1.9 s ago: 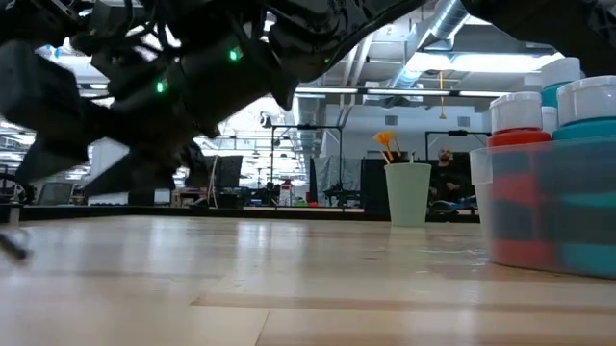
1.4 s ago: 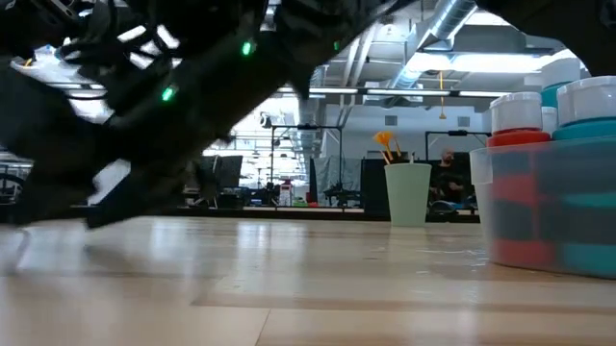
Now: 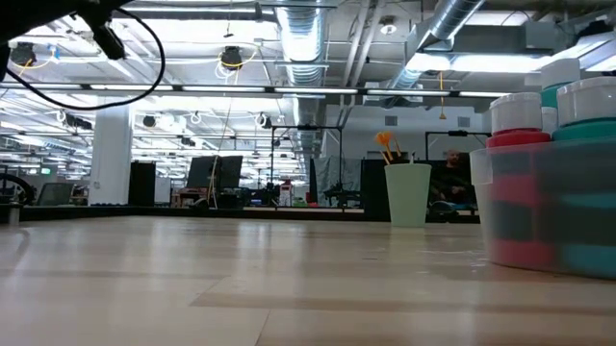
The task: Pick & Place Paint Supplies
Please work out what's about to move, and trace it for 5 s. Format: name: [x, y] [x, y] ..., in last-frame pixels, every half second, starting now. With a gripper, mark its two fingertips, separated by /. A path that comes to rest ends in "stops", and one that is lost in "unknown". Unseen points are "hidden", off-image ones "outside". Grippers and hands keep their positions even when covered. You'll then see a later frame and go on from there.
robot's left gripper: outside outside outside outside [127, 96]/[127, 96] outside outside outside outside outside outside

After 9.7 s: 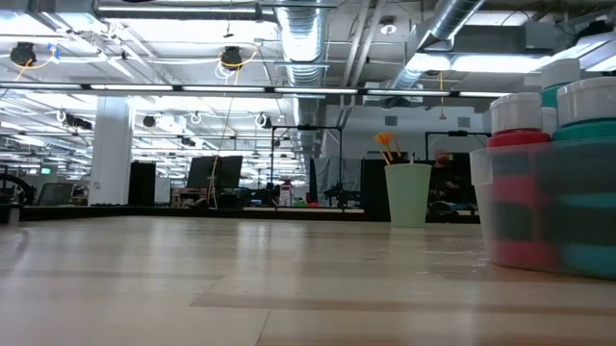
robot's left gripper: outside outside outside outside outside outside outside outside outside outside [75, 230]/[75, 230]

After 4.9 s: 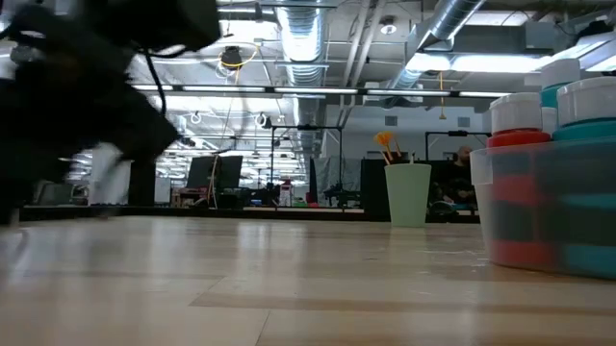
black paintbrush: hidden hidden hidden hidden hidden hidden [252, 235] [234, 233] [230, 233] [220, 231] [215, 231]
robot's left gripper: outside [158, 85]/[158, 85] outside outside outside [165, 235]/[165, 235] [305, 139]/[305, 139] [180, 34]/[180, 34] [139, 163]/[139, 163] [127, 113]/[127, 113] [112, 75]/[112, 75]
robot's right gripper: outside outside outside outside outside outside outside outside outside [234, 57]/[235, 62] [165, 135]/[167, 138]

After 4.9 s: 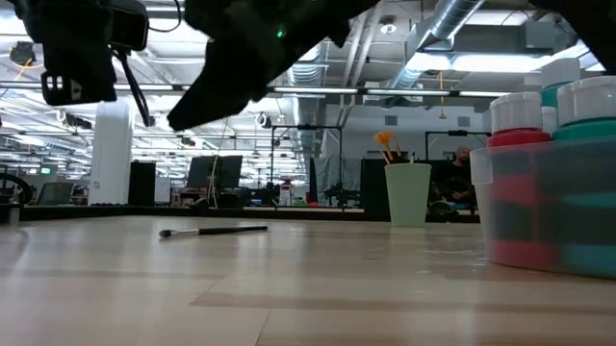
black paintbrush: [215, 231] [215, 231] [215, 230] [218, 228] [220, 225] [227, 226] [236, 230] [239, 230] [243, 230] [247, 197] [283, 111]
robot's left gripper: [113, 84]/[113, 84] [113, 62]/[113, 62] [113, 63]/[113, 63] [114, 64]/[114, 64] [114, 61]/[114, 61] [122, 54]/[122, 54] [98, 124]/[98, 124] [97, 112]/[97, 112] [97, 113]/[97, 113] [101, 113]/[101, 113] [104, 112]/[104, 112]
robot's right gripper: [170, 119]/[172, 124] [148, 200]/[149, 200] [179, 239]/[175, 235] [185, 271]/[185, 270] [193, 198]/[193, 198] [224, 78]/[224, 78] [149, 143]/[155, 146] [156, 222]/[165, 220] [185, 258]/[187, 256] [199, 217]/[199, 217] [226, 69]/[226, 69]

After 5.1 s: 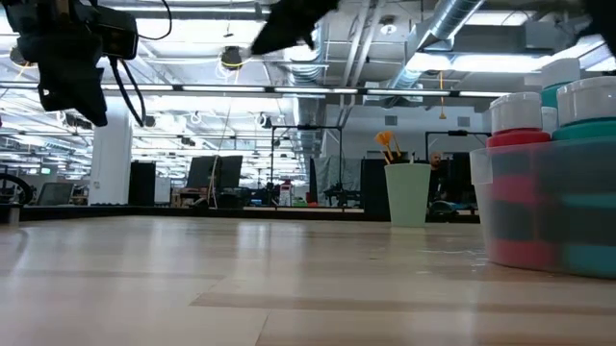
black paintbrush: [292, 93] [381, 90] [386, 120] [391, 149] [397, 179] stops
robot's left gripper: [105, 110]/[105, 110] [121, 101]/[121, 101] [130, 98]/[130, 98] [132, 97]/[132, 97] [136, 93]/[136, 92] [148, 84]/[148, 84] [165, 41]/[165, 41] [130, 37]/[130, 37] [120, 2]/[120, 2] [136, 39]/[136, 39] [142, 63]/[142, 63]
robot's right gripper: [246, 54]/[246, 54] [354, 57]/[354, 57] [381, 97]/[381, 97] [377, 100]/[381, 102] outside/[424, 14] outside [478, 49]/[478, 49] [473, 65]/[473, 66] stops

